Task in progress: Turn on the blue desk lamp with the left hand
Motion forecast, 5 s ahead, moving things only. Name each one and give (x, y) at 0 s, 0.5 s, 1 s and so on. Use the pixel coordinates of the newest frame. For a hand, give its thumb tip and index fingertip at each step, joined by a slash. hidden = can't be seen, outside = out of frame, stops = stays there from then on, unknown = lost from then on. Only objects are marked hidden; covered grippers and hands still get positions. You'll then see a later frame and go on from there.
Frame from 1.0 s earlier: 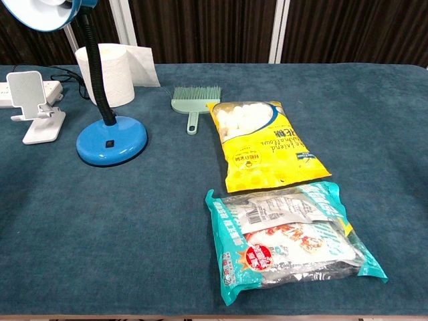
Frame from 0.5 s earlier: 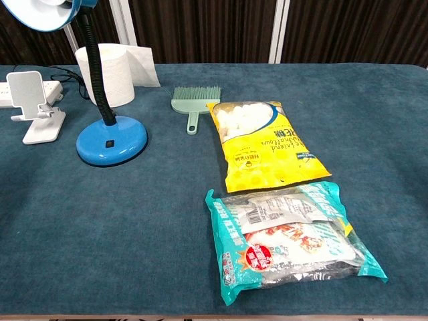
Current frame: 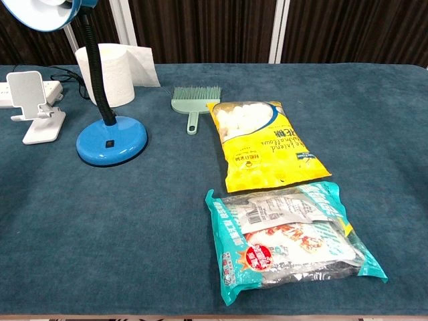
left robot hand: outside outside (0, 115)/(31, 98) (45, 138)/(78, 129) (66, 142)/(96, 134) (74, 144)/(102, 138) (80, 146)/(108, 141) (84, 148)/(111, 144) (84, 150)/(111, 146) (74, 139)/(100, 124) (60, 122)/(84, 89)

